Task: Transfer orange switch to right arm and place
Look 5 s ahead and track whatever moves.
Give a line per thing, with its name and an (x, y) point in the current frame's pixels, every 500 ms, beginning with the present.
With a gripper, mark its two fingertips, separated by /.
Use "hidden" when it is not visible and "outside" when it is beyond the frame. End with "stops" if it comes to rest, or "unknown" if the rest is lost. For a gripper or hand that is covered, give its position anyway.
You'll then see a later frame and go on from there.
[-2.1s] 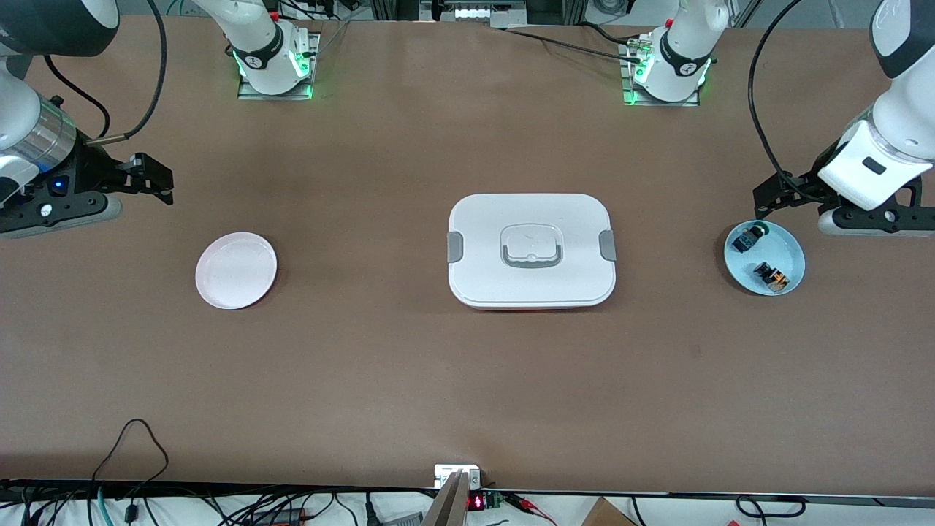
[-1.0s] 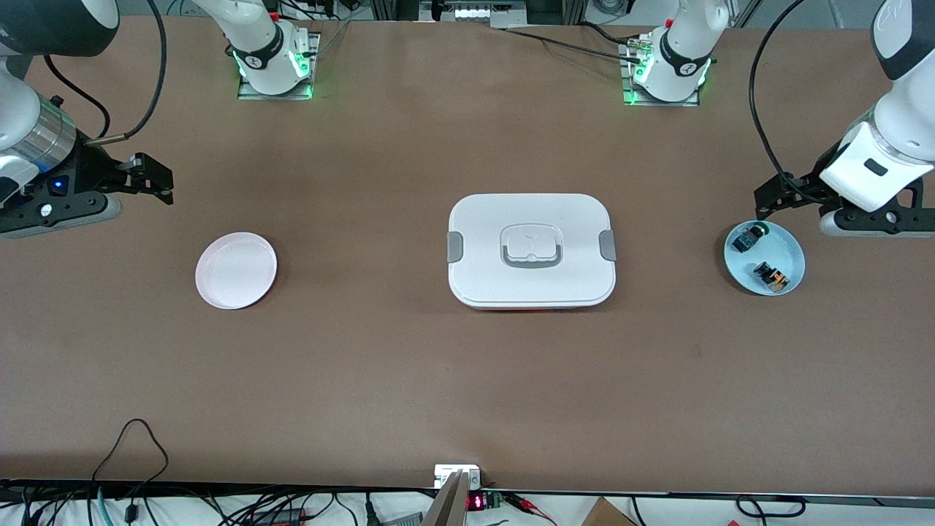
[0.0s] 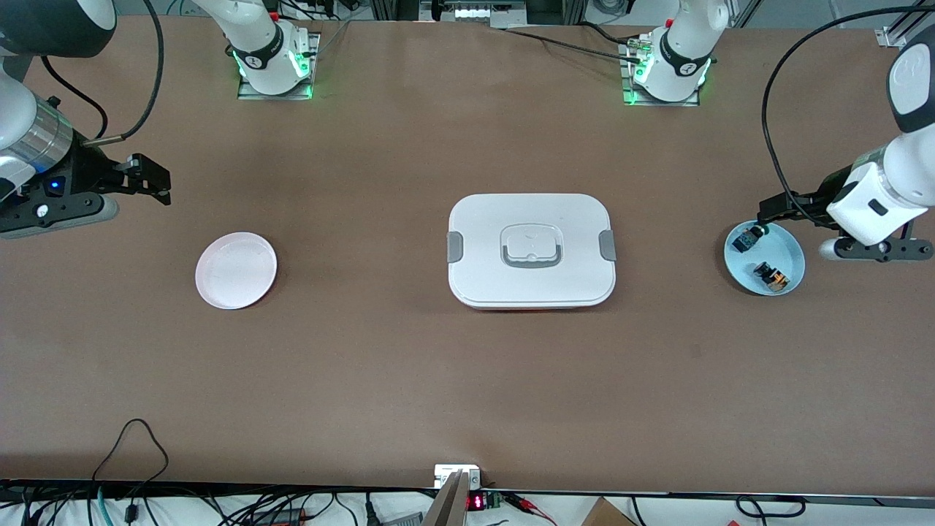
orange and black switch: (771, 276) (771, 276) (771, 276) (771, 276) (771, 276) (771, 276) (771, 276) (771, 276) (767, 273) (756, 265) (707, 243)
robot's left gripper: (760, 219)/(812, 221) (770, 241)/(817, 254) (784, 261)/(825, 282) (769, 259)/(806, 282) (763, 260)/(796, 284) (760, 260)/(793, 284) (751, 259)/(782, 283) (752, 263)/(776, 282) (763, 266)/(787, 285) (749, 254)/(764, 278) (698, 223)/(697, 256)
robot's right gripper: (104, 211)/(165, 199) (105, 212)/(165, 201) (99, 221)/(159, 211) (112, 225)/(170, 214) (118, 209)/(175, 196) (143, 205)/(194, 196) (207, 211)/(247, 199) (277, 216)/(302, 199) (353, 208)/(363, 192) (417, 203)/(415, 187) (438, 211)/(430, 197)

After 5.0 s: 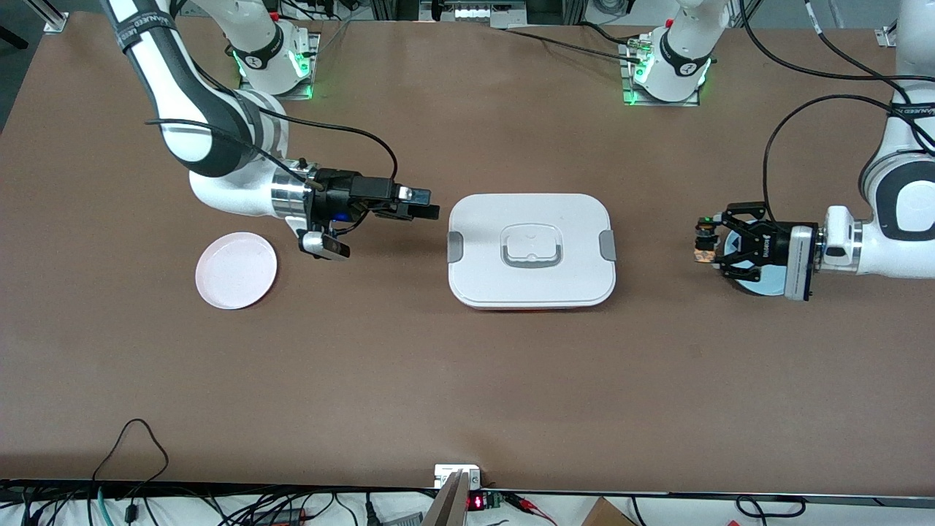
orange and black switch: (706, 243) (637, 225) (563, 214) (537, 209) (516, 203) (516, 203) (509, 208) (500, 215) (490, 221) (406, 228) (311, 235)
robot's left gripper: (697, 223)/(696, 256) (634, 192)/(625, 233) (553, 190)/(549, 235) (535, 188)/(530, 232) (509, 181)/(506, 224) (509, 181)/(506, 225) (509, 181)/(506, 225) (517, 177)/(513, 235) (540, 191)/(539, 251) (556, 183)/(559, 244) (583, 180)/(598, 233)
robot's right gripper: (438, 211)/(430, 197) (449, 210)/(444, 196) (482, 202)/(481, 193) (491, 204)/(490, 197) (513, 209)/(514, 204) (520, 214)/(521, 211) (524, 214)/(524, 213) (523, 216)/(523, 215) (503, 232)/(503, 231) (436, 228)/(442, 225) (300, 244)/(313, 241)

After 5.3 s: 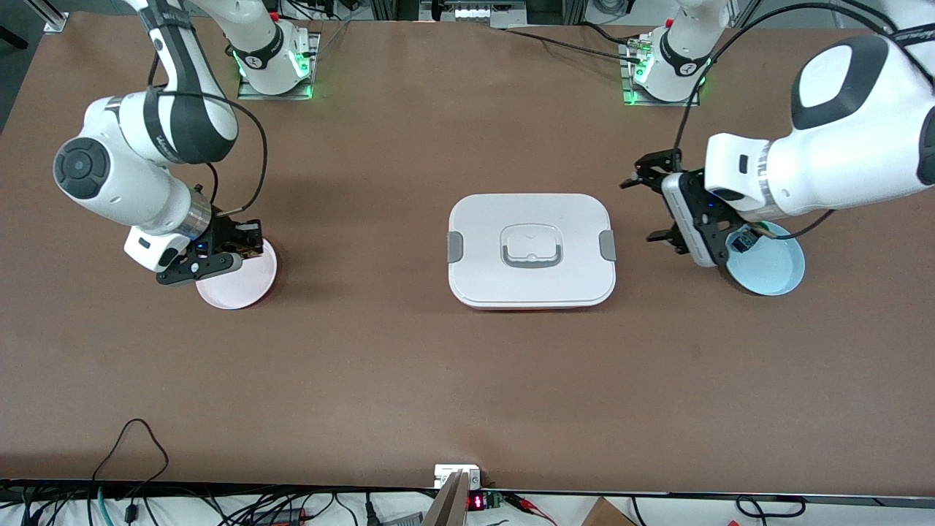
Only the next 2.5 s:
orange and black switch: (248, 240) (248, 246) (247, 253) stops
robot's left gripper: (627, 186)/(651, 234) (698, 180)/(742, 216) (720, 165)/(775, 189) (751, 150)/(810, 157) (788, 155)/(849, 156) (794, 173)/(857, 173)
robot's right gripper: (243, 252)/(258, 249) (235, 262)/(249, 259) (241, 266)/(254, 263) (238, 272)/(255, 269) (193, 268)/(236, 260) (130, 205)/(183, 194)

